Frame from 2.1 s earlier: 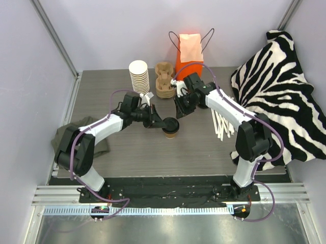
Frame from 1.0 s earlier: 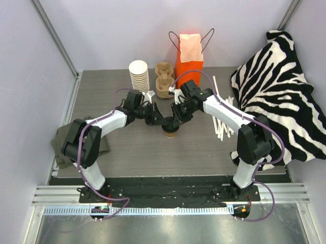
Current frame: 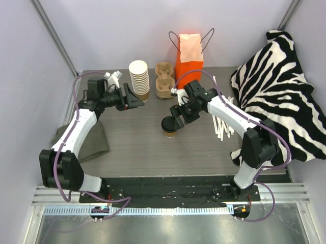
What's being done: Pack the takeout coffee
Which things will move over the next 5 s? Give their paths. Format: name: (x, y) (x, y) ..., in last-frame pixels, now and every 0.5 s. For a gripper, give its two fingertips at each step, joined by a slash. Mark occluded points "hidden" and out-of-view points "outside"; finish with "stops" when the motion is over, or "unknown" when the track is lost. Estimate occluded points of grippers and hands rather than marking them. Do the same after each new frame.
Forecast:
coffee cup with black lid: (170, 127) (163, 123) (148, 113) (141, 109) stops
robot's left gripper: (138, 106)/(144, 103) (120, 101)/(126, 97) (115, 101)/(120, 97) (112, 101)/(116, 96) (111, 100)/(116, 97) (111, 101)/(117, 99) stops
robot's right gripper: (175, 129)/(185, 123) (166, 133)/(175, 127) (147, 122)/(156, 116) (138, 118)/(148, 113) (162, 93)/(172, 87) (167, 92)/(170, 88) (166, 90)/(169, 86) (166, 91)/(168, 88) (165, 89)/(165, 89) (164, 86)/(166, 83) (163, 87)/(166, 82)

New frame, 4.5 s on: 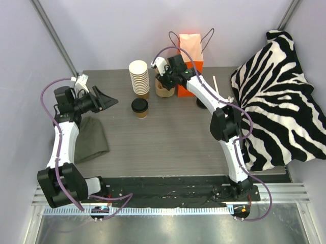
single pulp cup carrier: (165, 76) (165, 76) (165, 76) (165, 76) (165, 76) (165, 76) (165, 75) (165, 74) (165, 77) (165, 81) (167, 86)
stack of pulp cup carriers: (165, 80) (165, 80) (165, 80) (165, 80) (165, 80) (165, 80) (165, 79) (165, 79) (165, 81) (165, 85) (167, 91)
robot's right gripper: (163, 87)/(166, 82) (162, 87)/(166, 83) (163, 90)/(164, 88) (162, 89)/(162, 89) (161, 90)/(164, 86) (162, 93)/(162, 93) (158, 90)/(165, 84) (160, 88)/(166, 82) (162, 91)/(164, 88) (162, 99)/(166, 94) (164, 100)/(166, 97)

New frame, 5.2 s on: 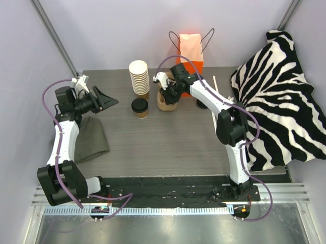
single pulp cup carrier: (167, 89) (167, 89) (168, 89) (168, 89) (168, 91) (172, 99) stops
stack of pulp cup carriers: (167, 93) (167, 93) (168, 94) (168, 94) (168, 95) (172, 103) stops
robot's left gripper: (112, 103)/(117, 101) (112, 103)/(117, 100) (113, 103)/(118, 101) (112, 104)/(117, 101) (111, 104)/(116, 101) (111, 104)/(116, 102) (113, 106)/(118, 103) (143, 111)/(147, 110) (162, 108)/(166, 105) (169, 104)/(173, 100) (169, 104)/(173, 100)
robot's right gripper: (167, 104)/(168, 102) (171, 111)/(173, 106) (153, 94)/(161, 88) (155, 98)/(162, 94) (160, 101)/(162, 100) (173, 110)/(174, 110) stops

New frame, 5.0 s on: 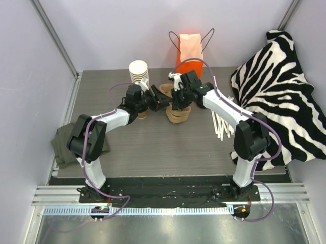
robot's right gripper: (174, 108)/(174, 108) (173, 108)/(174, 108) (174, 107)/(174, 107) (174, 103)/(175, 103) stops

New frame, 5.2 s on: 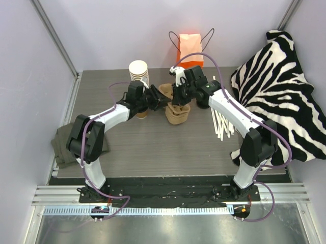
robot's left gripper: (167, 104)/(170, 100) (165, 106)/(168, 102) (167, 105)/(169, 102) (167, 104)/(170, 101) (168, 104)/(171, 100) (168, 103)/(172, 97) (169, 102)/(173, 96) (169, 103)/(174, 97) (169, 104)/(174, 98) (170, 97)/(175, 91) (171, 96)/(173, 93)
robot's right gripper: (173, 103)/(174, 103) (172, 106)/(174, 105) (171, 111)/(176, 107) (170, 112)/(175, 108) (173, 110)/(173, 110) (174, 108)/(174, 108) (174, 108)/(174, 108) (174, 106)/(174, 106) (175, 105)/(175, 105) (175, 99)/(175, 99) (172, 104)/(172, 104)

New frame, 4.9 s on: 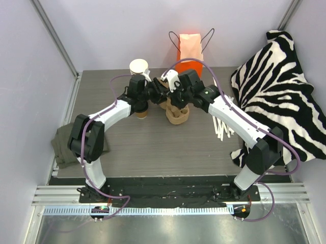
single pulp cup carrier: (172, 94) (171, 93) (150, 90) (118, 90) (100, 109) (107, 116) (113, 115) stops
stack of pulp cup carriers: (173, 105) (173, 105) (172, 105) (171, 103) (167, 96) (162, 85) stops
robot's left gripper: (171, 97)/(174, 93) (170, 96)/(172, 94) (155, 90)/(156, 89) (111, 88)/(112, 86) (100, 112)/(101, 110) (108, 117)/(110, 114) (111, 115)/(114, 111) (105, 120)/(109, 115) (107, 117)/(111, 112) (102, 115)/(112, 106) (102, 111)/(111, 104)
robot's right gripper: (173, 103)/(173, 103) (171, 100)/(177, 94) (194, 105)/(205, 100) (184, 119)/(195, 115) (175, 111)/(185, 108) (167, 97)/(177, 94) (164, 96)/(175, 91) (180, 82)/(193, 76) (198, 59)/(213, 54) (194, 65)/(206, 56) (191, 72)/(200, 61)

